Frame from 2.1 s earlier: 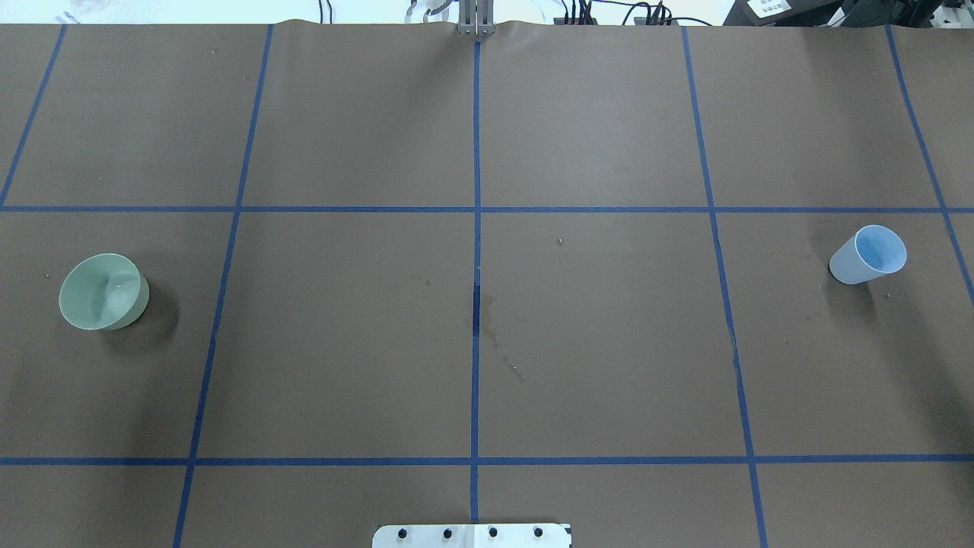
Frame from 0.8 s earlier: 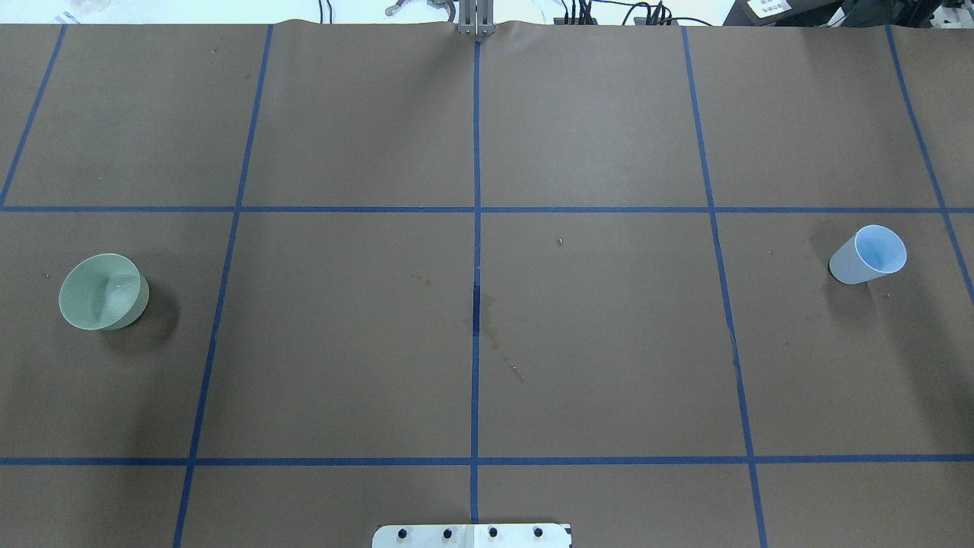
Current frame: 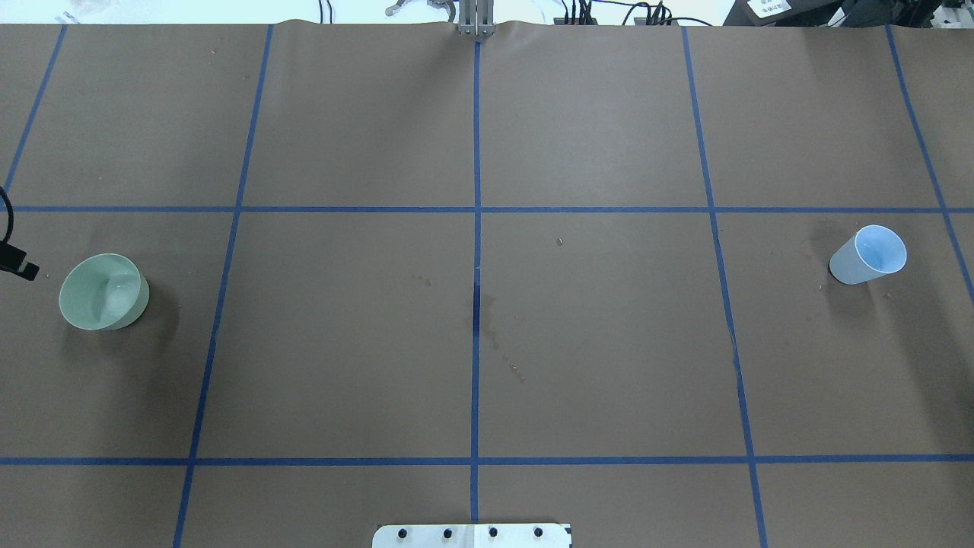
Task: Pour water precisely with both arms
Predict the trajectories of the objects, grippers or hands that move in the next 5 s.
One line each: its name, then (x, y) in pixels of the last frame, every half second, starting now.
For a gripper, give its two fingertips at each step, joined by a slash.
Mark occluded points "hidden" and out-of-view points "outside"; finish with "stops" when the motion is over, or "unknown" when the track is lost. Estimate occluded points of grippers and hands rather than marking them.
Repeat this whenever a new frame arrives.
pale green bowl: (103, 292) (103, 292) (103, 292) (119, 282) (195, 247) (340, 278) (463, 304) (481, 309) stops
robot's left gripper: outside/(28, 273) (32, 280)/(80, 289) (57, 277)/(93, 284) (85, 280)/(86, 280) (167, 243)/(168, 243) (346, 272)/(347, 272) (428, 311)/(429, 310) (443, 314)/(444, 313) (440, 313)/(447, 313) (420, 295)/(474, 287) (411, 279)/(470, 268)

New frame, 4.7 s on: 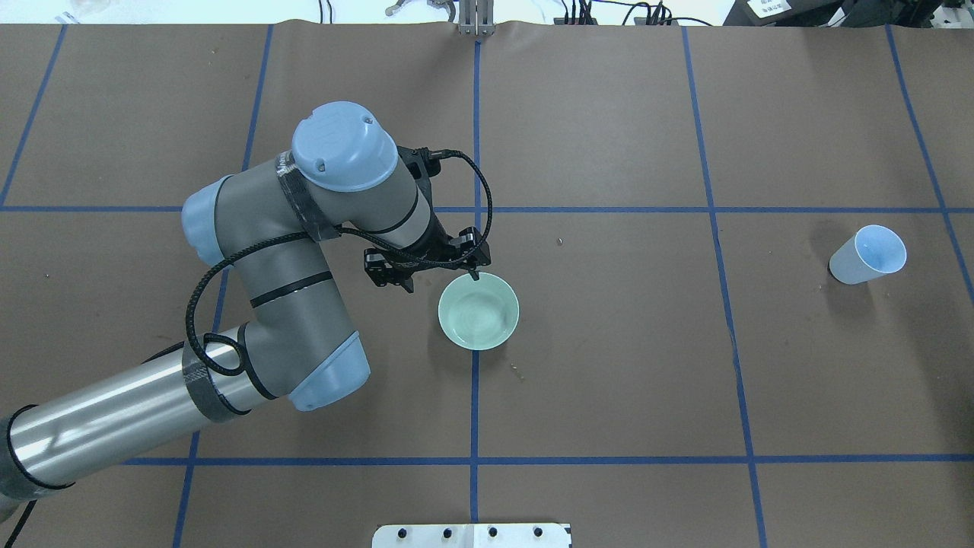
light blue cup: (867, 254) (867, 254) (867, 254) (867, 254) (867, 254) (867, 254) (867, 254) (867, 254) (867, 254) (801, 247) (704, 236)
robot's left gripper: (414, 285)/(473, 275) (409, 275)/(469, 264) (403, 275)/(463, 262) (399, 274)/(459, 262) (397, 274)/(457, 262) (396, 272)/(456, 260) (396, 269)/(456, 257) (396, 269)/(455, 257) (394, 268)/(454, 255) (393, 262)/(453, 249) (347, 233)/(406, 220)
robot's right gripper: outside outside (957, 318)/outside (904, 313)/(936, 279) (881, 299)/(916, 269) (868, 295)/(904, 267) (859, 287)/(895, 260) (847, 275)/(883, 248) (843, 267)/(879, 241) (832, 252)/(858, 231) (746, 205)/(774, 184)

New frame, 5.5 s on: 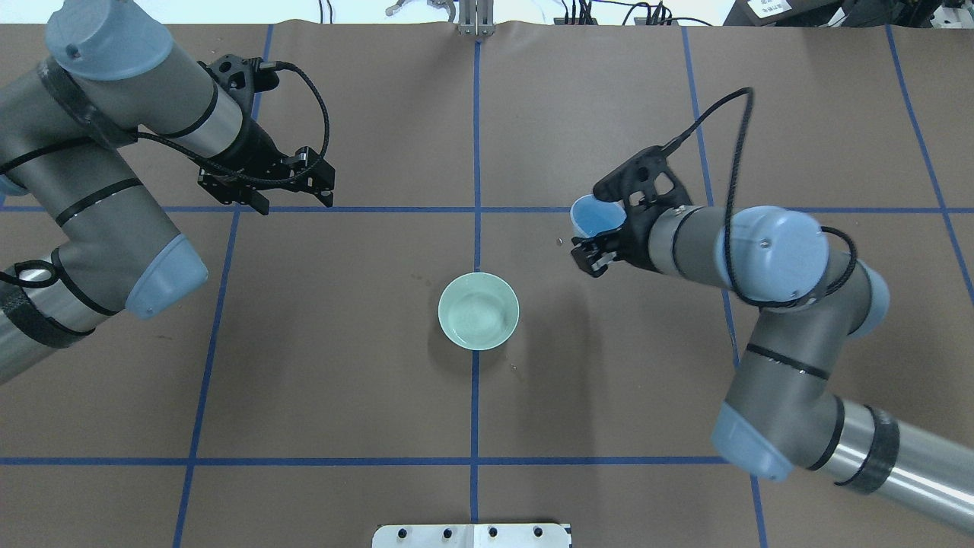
light blue cup: (598, 224) (537, 279) hidden hidden hidden hidden (542, 300) stops
robot's left gripper: (271, 208)/(329, 202) (236, 210)/(293, 208) (229, 212)/(286, 211) (223, 217)/(280, 216) (221, 218)/(279, 217) (219, 220)/(276, 219) (214, 223)/(271, 222) (211, 225)/(268, 224) stops
robot's right gripper: (577, 242)/(611, 217) (525, 306)/(558, 278) (509, 322)/(542, 292) (508, 325)/(536, 292) (520, 324)/(543, 286) (527, 318)/(546, 278) stops

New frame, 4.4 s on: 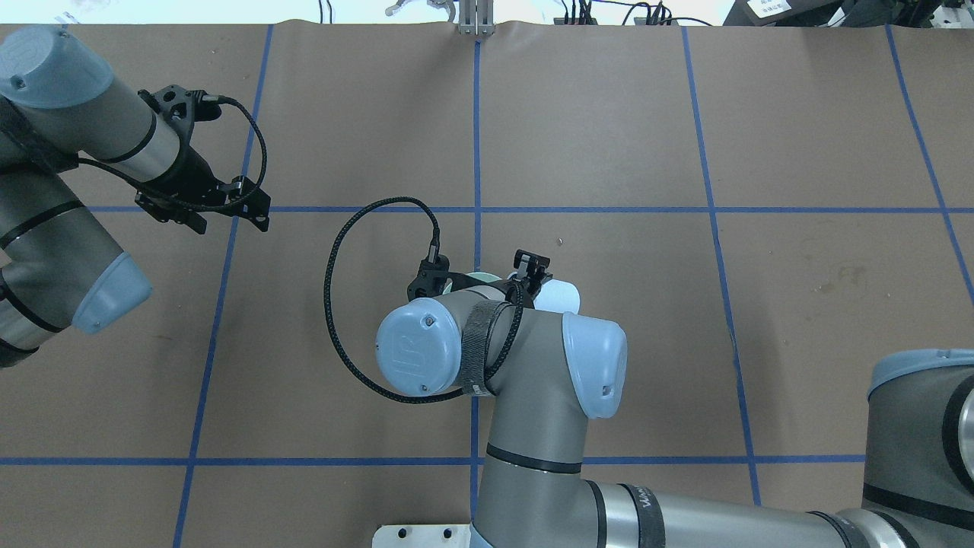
light blue cup: (540, 300) (539, 300) (538, 300) (531, 299) (524, 297) (537, 287) (584, 271) (668, 256) (782, 240) (835, 238) (858, 242)
robot's right gripper: (532, 317)/(544, 275) (532, 317)/(544, 276) (530, 317)/(542, 275) (524, 315)/(537, 273) (508, 315)/(529, 277) (515, 308)/(546, 274) (572, 283)/(612, 256) (664, 256)/(707, 237) (771, 243)/(812, 229) (815, 231)/(853, 219) (835, 243)/(871, 234)

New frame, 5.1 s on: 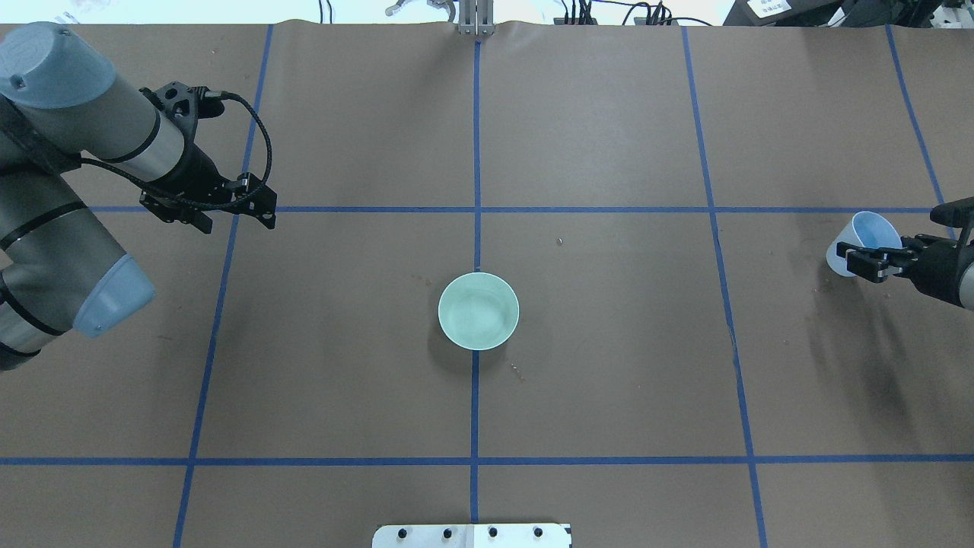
robot's left gripper: (213, 227)/(271, 223) (214, 226)/(272, 222) (215, 226)/(273, 222) (252, 236)/(310, 228) (309, 273)/(367, 262) (357, 328)/(416, 319) (403, 335)/(461, 327) (403, 315)/(457, 307) (413, 318)/(455, 313) (436, 318)/(447, 316) (435, 301)/(436, 301)
robot's right gripper: (839, 247)/(874, 238) (844, 250)/(878, 242) (841, 253)/(884, 243) (839, 253)/(886, 241) (856, 245)/(903, 232) (887, 222)/(933, 210) (926, 183)/outside outside outside stops

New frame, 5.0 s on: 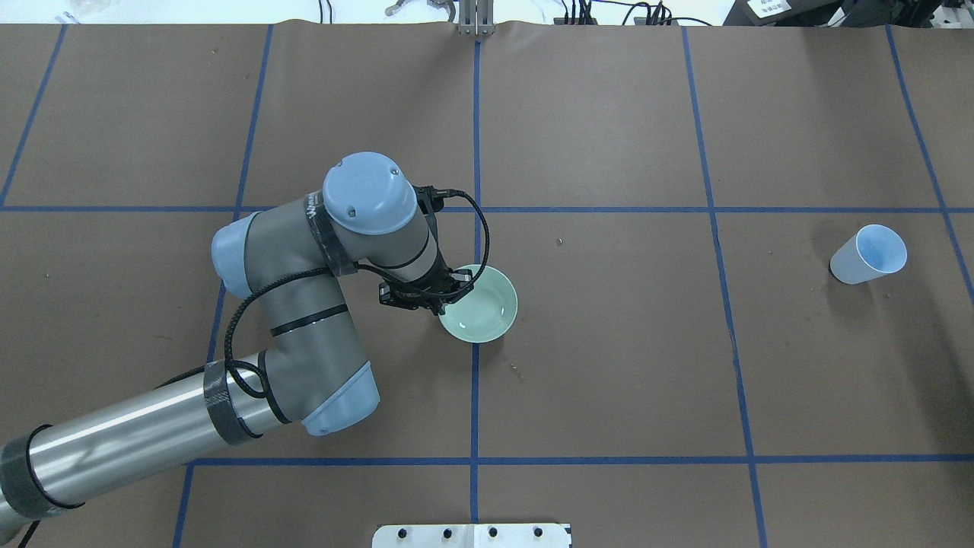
pale green bowl: (476, 303) (332, 279) (218, 264) (163, 267) (109, 270) (85, 272) stops
robot's left gripper: (435, 302)/(436, 301) (335, 267)/(336, 267) (141, 264)/(142, 264) (53, 262)/(54, 262) (44, 266)/(46, 266) (40, 267)/(49, 268) outside/(6, 220) outside outside stops

